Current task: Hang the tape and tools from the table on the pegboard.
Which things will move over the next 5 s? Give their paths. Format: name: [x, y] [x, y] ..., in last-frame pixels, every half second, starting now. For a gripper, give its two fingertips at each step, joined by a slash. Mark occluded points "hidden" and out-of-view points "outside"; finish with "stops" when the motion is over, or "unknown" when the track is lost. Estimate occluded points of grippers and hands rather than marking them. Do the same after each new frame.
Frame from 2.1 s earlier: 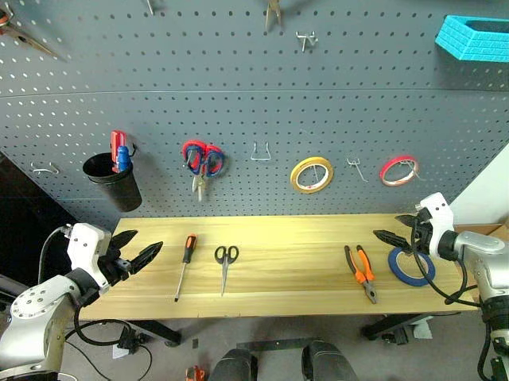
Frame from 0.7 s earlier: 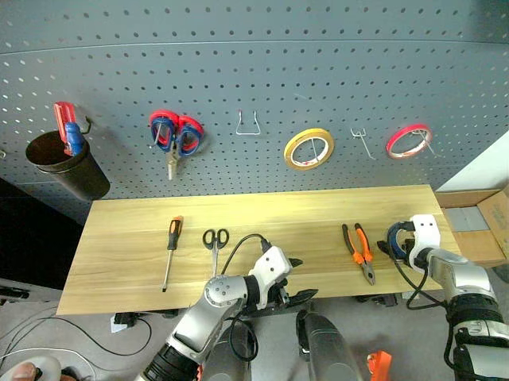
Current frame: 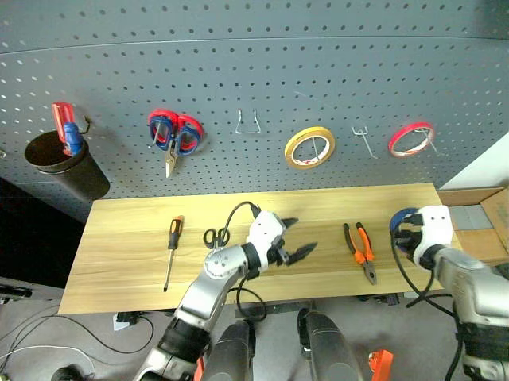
blue tape roll: [407, 229] [387, 165] [346, 160] [327, 158] [329, 160] [328, 157] [335, 158] [338, 158] hidden [355, 159] [351, 159]
orange and black pliers: [361, 252] [346, 245] [340, 248] [341, 248] [344, 249] [341, 247] [344, 248] [311, 195] [242, 87] [237, 79] [237, 88]
small black-handled scissors: [216, 249] [204, 259] [202, 264] hidden [205, 264] [203, 262] [206, 260] [208, 257] [212, 255] stops
orange and black screwdriver: [173, 248] [161, 262] [160, 269] [161, 270] [162, 268] [159, 266] [163, 263] [165, 260] [167, 257] hidden hidden
left gripper: [299, 219]/[317, 243] [289, 201]/[309, 221] [280, 196]/[301, 214] [272, 204]/[295, 222] [273, 237]/[290, 259] [266, 256]/[284, 280] [261, 253]/[280, 275] [244, 225]/[267, 242] [210, 180]/[242, 190] [206, 185]/[238, 192] [204, 184]/[237, 192]
right gripper: [400, 233]/[392, 234] [371, 174]/[357, 180] [335, 167]/[323, 173] [323, 176]/[308, 180] [342, 220]/[319, 231] [356, 246]/[338, 252] [350, 250]/[338, 252] [317, 198]/[303, 206] [254, 89]/[231, 111] [249, 77]/[221, 92] [251, 91]/[224, 102]

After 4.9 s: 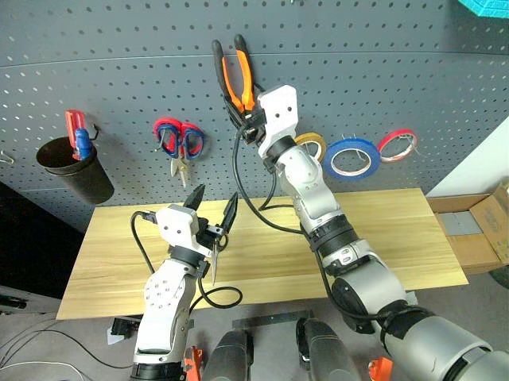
blue tape roll: [352, 159] [351, 159] [351, 160] [346, 158] [350, 158] [349, 159] [348, 160] [354, 163] [359, 167] stops
orange and black pliers: [238, 85] [238, 98] [244, 111] [239, 116] [243, 116] [244, 117] [245, 117] [253, 119] [260, 121] stops
small black-handled scissors: [215, 254] [215, 254] [216, 253] [212, 255] [214, 254] [211, 244] [204, 229] [195, 201] [186, 173] [194, 170] [199, 161]
left gripper: [204, 184]/[237, 191] [204, 199]/[234, 205] [203, 234]/[225, 237] [200, 258]/[218, 260] [204, 260]/[224, 263] [205, 247]/[219, 248] [200, 233]/[205, 233] [192, 207]/[197, 207] [183, 180]/[189, 180] [191, 177]/[197, 177] [196, 167]/[201, 167]
right gripper: [251, 85]/[224, 97] [259, 128]/[237, 143] [284, 189]/[267, 219] [287, 239]/[274, 273] [284, 246]/[270, 280] [284, 242]/[273, 277] [282, 233]/[274, 269] [266, 203]/[254, 242] [249, 173]/[235, 214] [248, 156]/[231, 197] [252, 150]/[232, 190]

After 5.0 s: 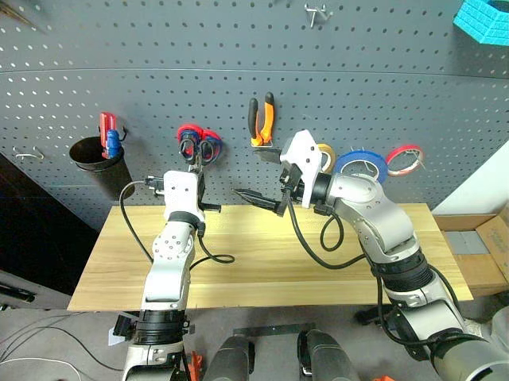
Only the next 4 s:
blue tape roll: [360, 170] [349, 167] [353, 162] [353, 159] [358, 158] [353, 157] [367, 162] [365, 166] [365, 167]
orange and black pliers: [262, 125] [251, 126] [249, 119] [248, 113] [250, 111] [244, 112] [262, 111] [266, 115] [266, 117]
small black-handled scissors: [199, 161] [183, 161] [182, 157] [178, 153] [178, 152] [173, 152] [191, 149] [195, 152] [195, 154]
orange and black screwdriver: hidden hidden [176, 254] [173, 252] [173, 250] [168, 260] [112, 165] [65, 82] [55, 73]
left gripper: [196, 167]/[201, 167] [172, 202]/[202, 201] [165, 237]/[190, 237] [161, 237]/[185, 237] [167, 238]/[189, 239] [165, 249]/[173, 249] [105, 159]/[118, 157] [52, 74]/[72, 70] [41, 62]/[61, 58]
right gripper: [252, 150]/[232, 190] [252, 161]/[235, 200] [253, 207]/[239, 246] [256, 207]/[241, 244] [254, 206]/[239, 244] [254, 203]/[240, 239] [225, 196]/[222, 244] [208, 146]/[186, 183] [214, 136]/[190, 172]

